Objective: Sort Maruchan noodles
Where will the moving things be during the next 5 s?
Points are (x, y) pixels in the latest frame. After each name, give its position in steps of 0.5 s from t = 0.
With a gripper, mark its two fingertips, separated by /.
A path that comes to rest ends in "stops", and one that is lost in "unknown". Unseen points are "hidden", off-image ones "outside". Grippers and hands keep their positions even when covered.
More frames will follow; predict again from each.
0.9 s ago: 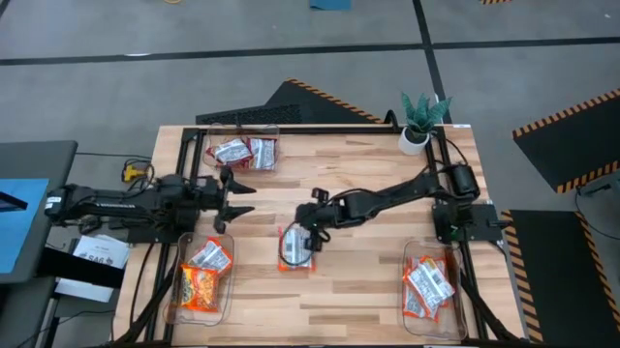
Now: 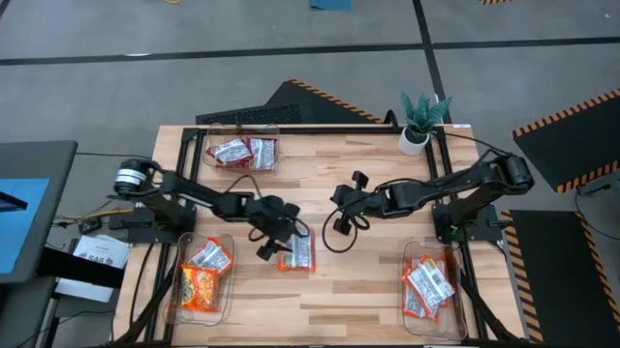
orange Maruchan noodle packet: (296, 248) (301, 241) (276, 238) (233, 254) (210, 282) (207, 292) stops
robot's left gripper: (301, 238)/(294, 251) (301, 241)/(299, 244) (275, 225)/(275, 225) (226, 245)/(226, 245) (209, 280)/(209, 280) (199, 279)/(199, 280) (212, 270)/(207, 283) (227, 218)/(224, 229) (243, 231)/(243, 231) stops
robot's right gripper: (330, 201)/(331, 201) (329, 201)/(330, 201) (328, 201)/(329, 200) (323, 197)/(323, 196) (322, 191)/(322, 190) (322, 191)/(322, 190) (321, 193)/(322, 192) (319, 192)/(319, 191) (318, 192)/(319, 191) (320, 195)/(320, 195) (331, 197)/(332, 197)

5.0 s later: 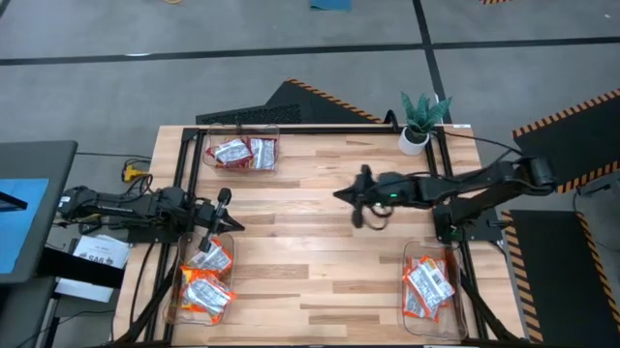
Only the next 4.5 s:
robot's left gripper: (245, 229)/(245, 229) (246, 225)/(246, 225) (248, 222)/(248, 222) (242, 217)/(242, 217) stops
robot's right gripper: (331, 197)/(332, 197) (357, 198)/(357, 198) (364, 205)/(364, 205) (362, 213)/(362, 211) (365, 219)/(365, 217) stops

